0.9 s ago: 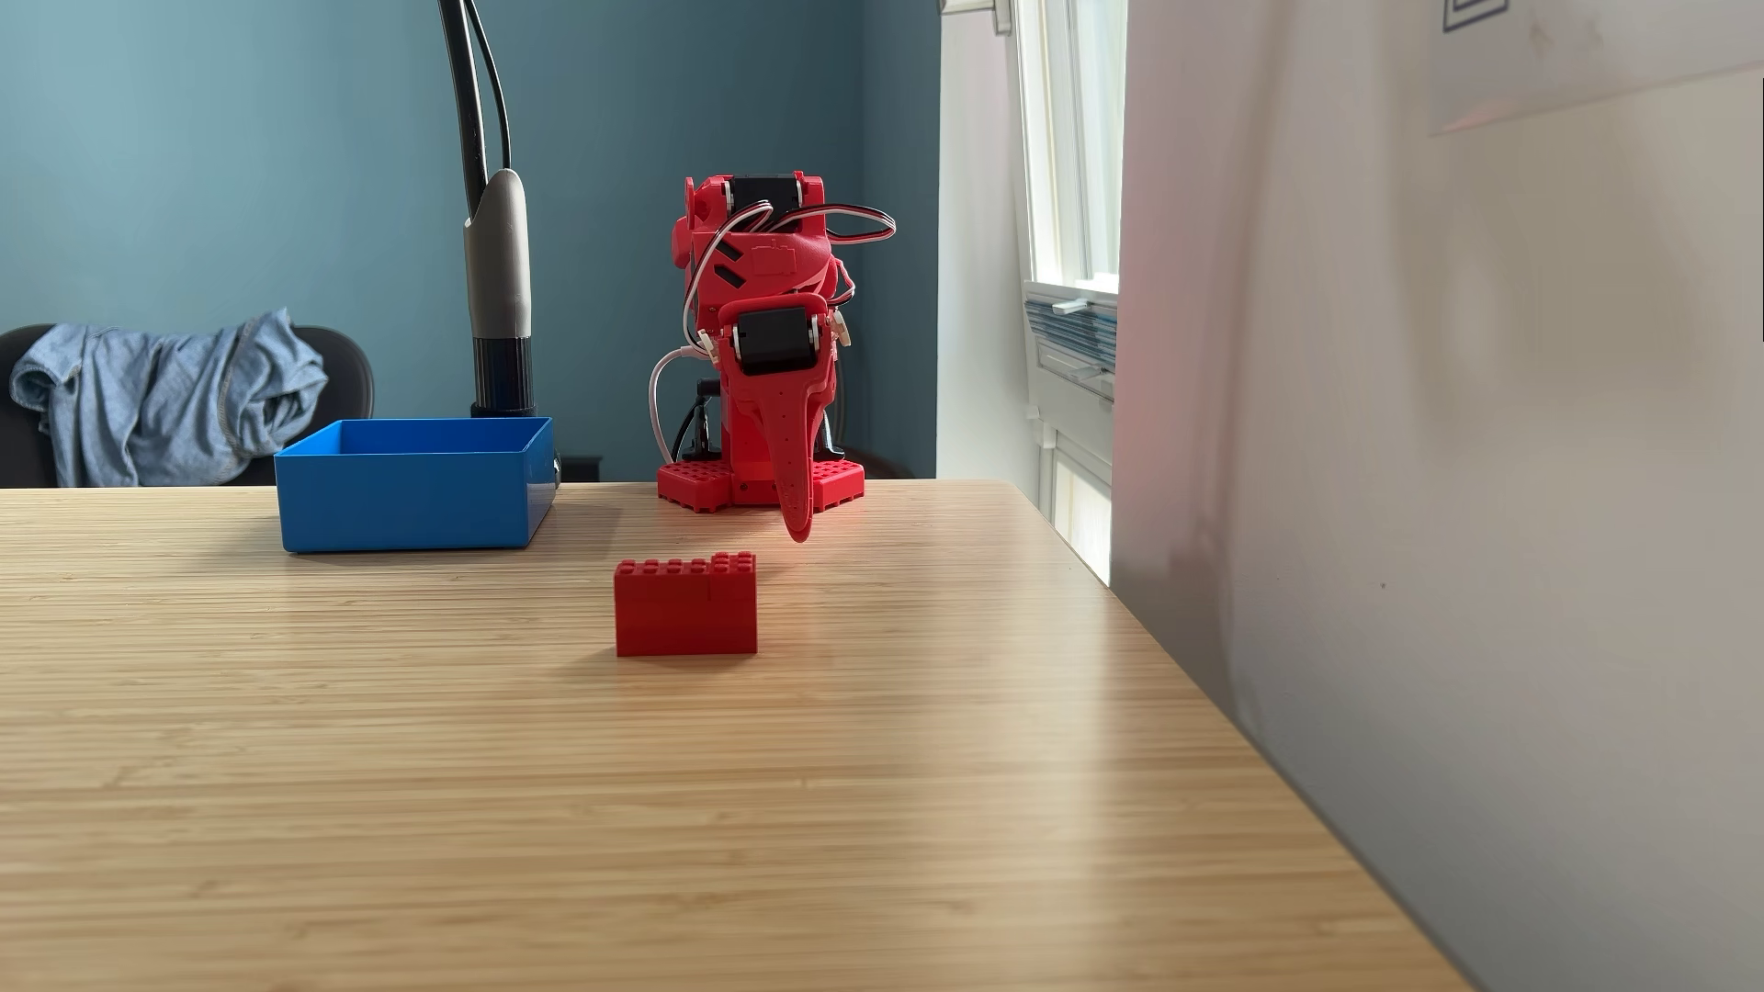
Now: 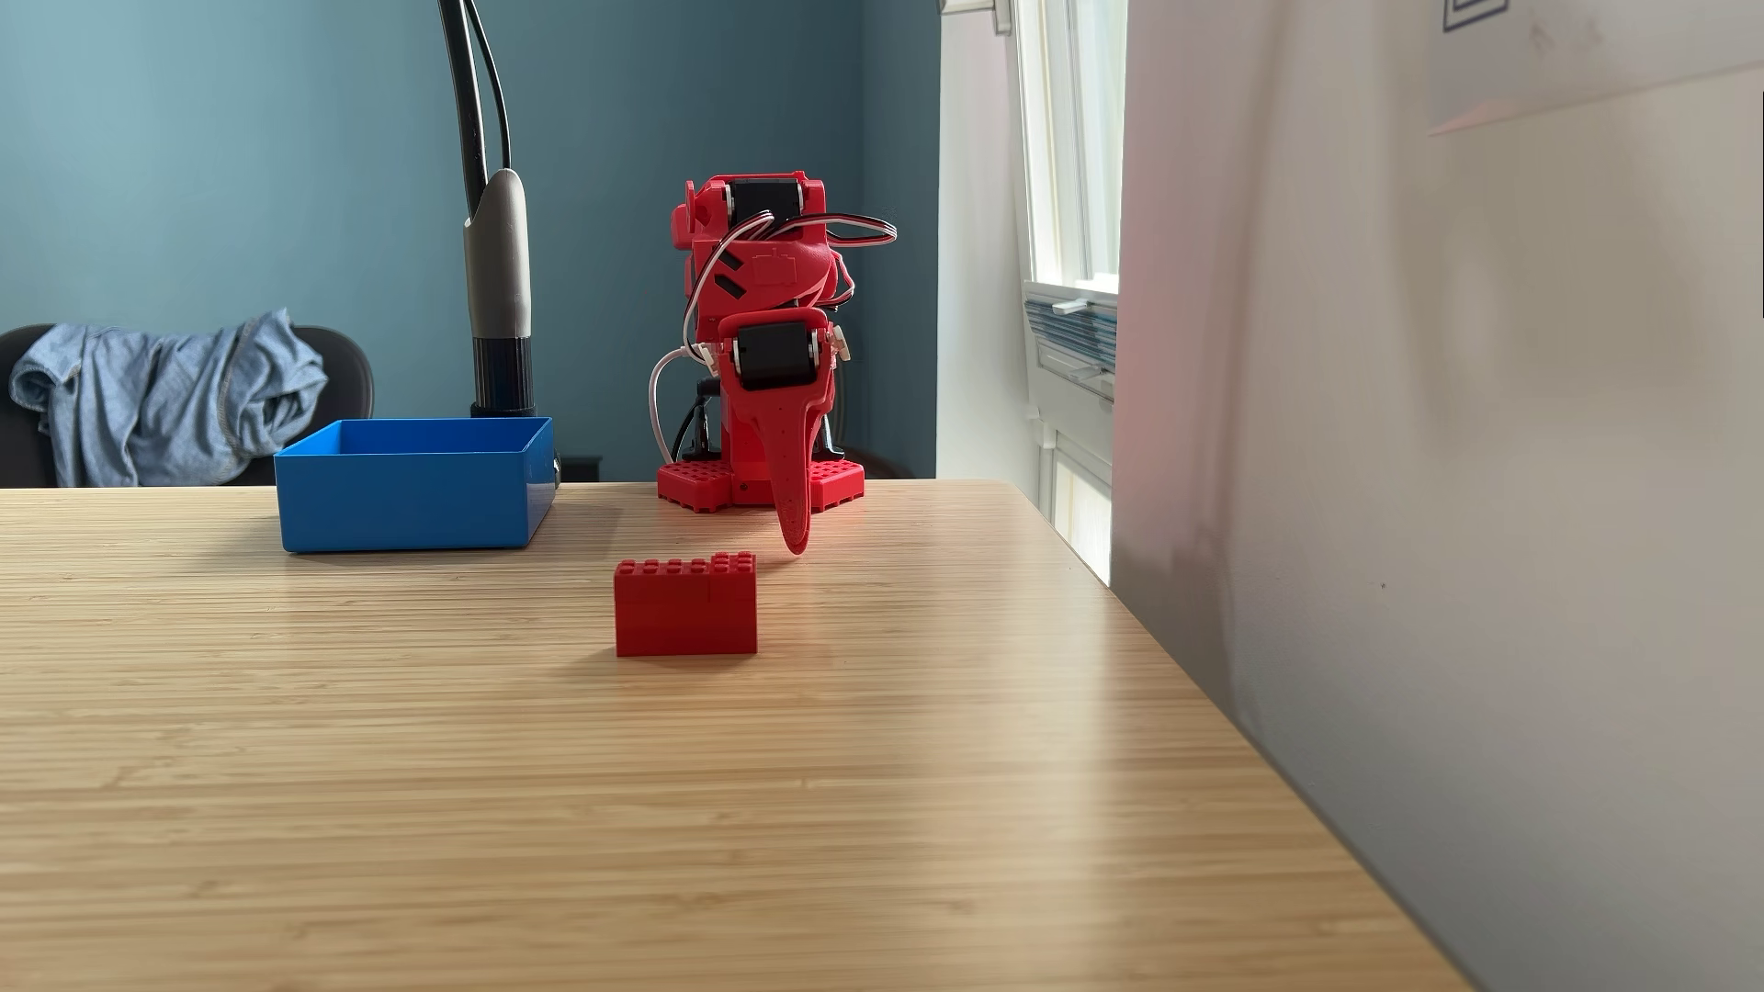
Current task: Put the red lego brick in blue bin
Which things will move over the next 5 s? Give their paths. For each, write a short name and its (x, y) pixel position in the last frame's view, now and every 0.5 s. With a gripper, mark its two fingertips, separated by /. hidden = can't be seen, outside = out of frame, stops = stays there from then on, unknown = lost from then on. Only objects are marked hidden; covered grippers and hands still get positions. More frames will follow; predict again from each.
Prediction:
red lego brick: (686, 603) (686, 603) (686, 603) (686, 603) (686, 603) (686, 603) (686, 604) (686, 606) (602, 510) (498, 397) (444, 344)
gripper: (798, 561)/(798, 561) (809, 484)/(809, 484) (758, 412)/(743, 400) (695, 484)/(670, 485) (674, 541)/(642, 550) (676, 606)/(650, 624) (677, 641)/(657, 658) (693, 644)/(679, 652) (650, 584)/(635, 594) (508, 427)/(486, 431) (457, 376)/(436, 380)

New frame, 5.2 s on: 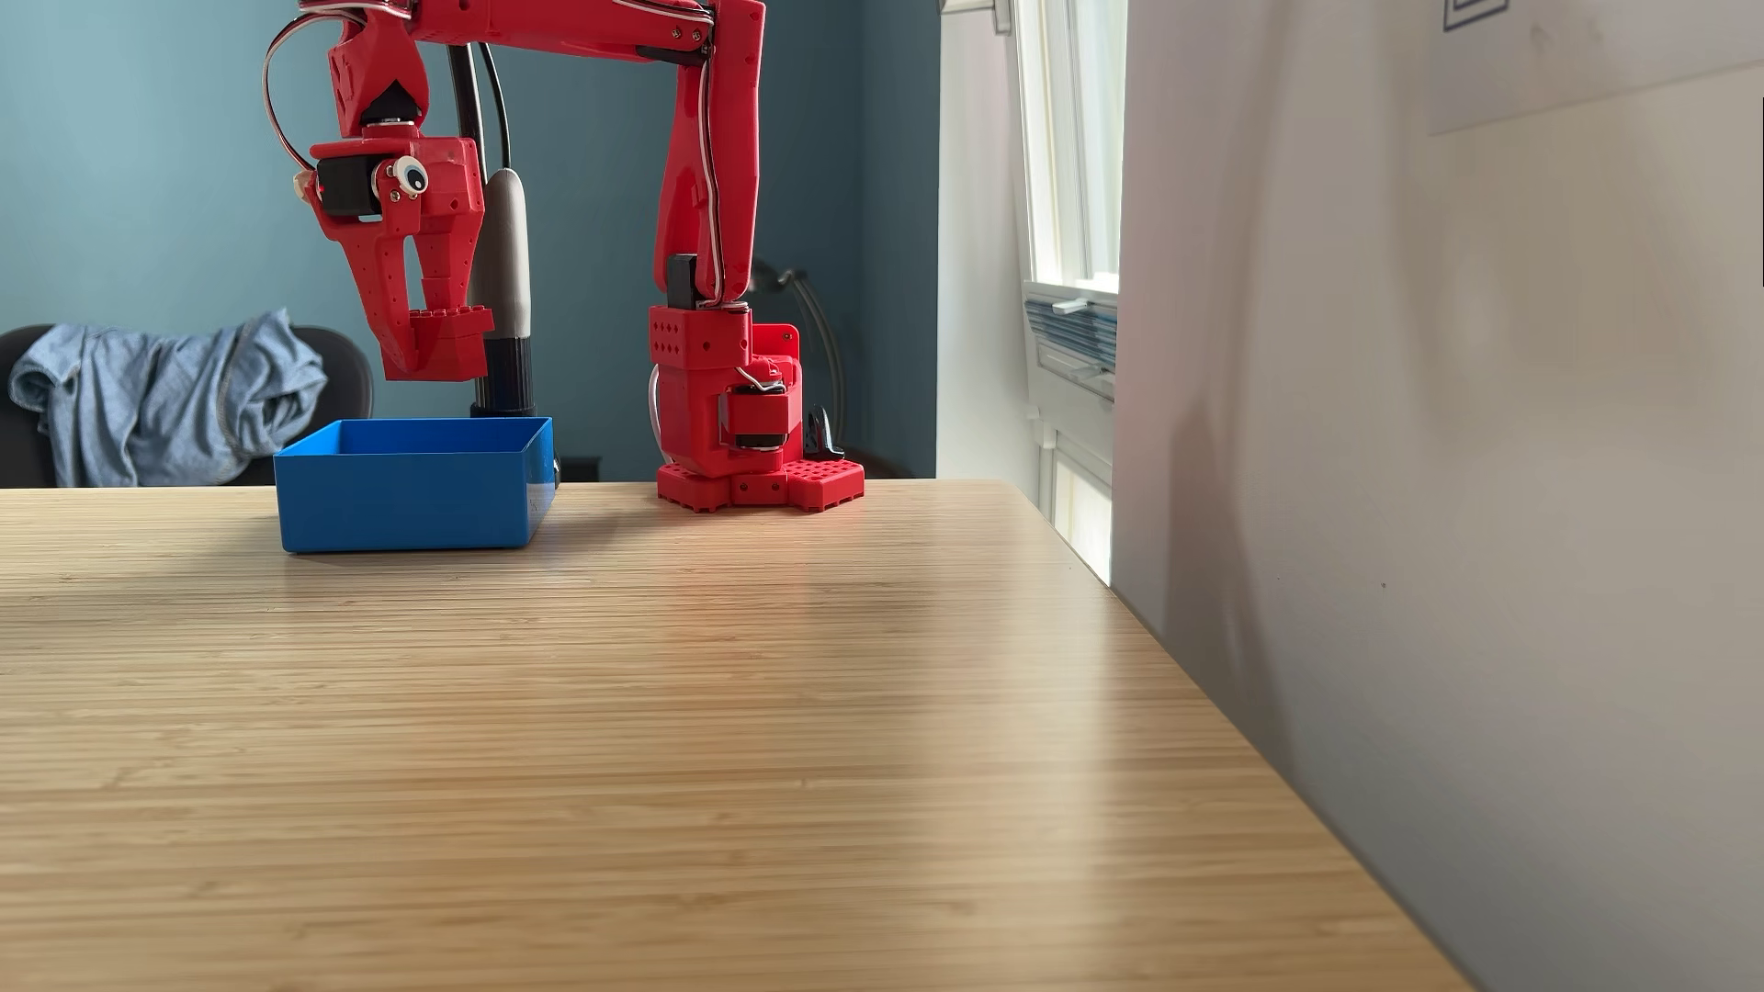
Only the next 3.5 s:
red lego brick: (438, 342) (408, 419) (424, 465) hidden hidden hidden hidden hidden
gripper: (450, 375)/(431, 379) (417, 438)/(399, 442) (429, 497)/(412, 500) (431, 499)/(413, 503) (439, 500)/(411, 507) (438, 389)/(428, 391) (485, 393)/(485, 393) (601, 407)/(601, 407)

